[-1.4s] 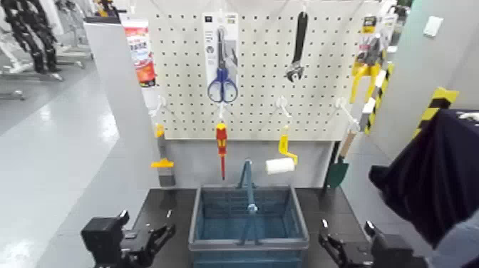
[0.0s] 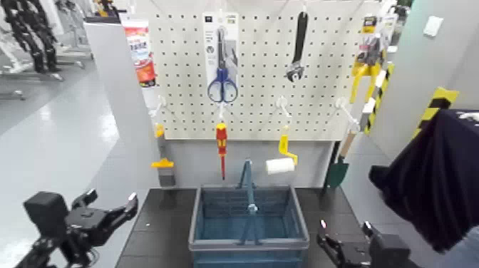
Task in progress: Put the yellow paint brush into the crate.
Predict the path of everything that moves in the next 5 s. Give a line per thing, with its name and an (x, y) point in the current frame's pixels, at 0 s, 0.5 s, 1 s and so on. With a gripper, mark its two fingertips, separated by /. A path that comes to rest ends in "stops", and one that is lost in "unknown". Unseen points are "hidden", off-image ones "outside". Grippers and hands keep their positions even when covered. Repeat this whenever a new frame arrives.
robot's left gripper: (97, 194)/(137, 198) (98, 183)/(132, 189) (112, 172)/(142, 180) (123, 163)/(150, 172) (129, 152)/(154, 162) (139, 144)/(162, 154) (147, 142)/(169, 152) (157, 141)/(173, 148) (166, 143)/(169, 144) (171, 144)/(173, 145) (172, 145)/(175, 146)
robot's right gripper: (321, 227)/(365, 226) (320, 226)/(363, 225) (318, 224)/(361, 223) (317, 224)/(360, 223) (313, 222)/(355, 221) (310, 221)/(351, 220) (309, 219)/(350, 218) (308, 218)/(350, 217) (308, 218)/(350, 217) (310, 219)/(352, 218) (312, 220)/(354, 219)

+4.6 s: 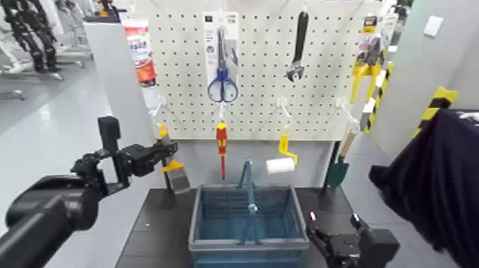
yellow and gray paint brush: (172, 160) (167, 160) (167, 155) (178, 160) (194, 173) (211, 186) (214, 196) (216, 205) (218, 212) (213, 208) (213, 208)
robot's left gripper: (173, 145)/(176, 146) (170, 145)/(173, 146) (165, 138)/(168, 139) (172, 130)/(175, 131) (181, 146)/(184, 147) (208, 168)/(210, 168) (228, 190)/(230, 190) (223, 194)/(233, 195) (209, 190)/(232, 191) (188, 177)/(218, 179) (158, 179)/(196, 182)

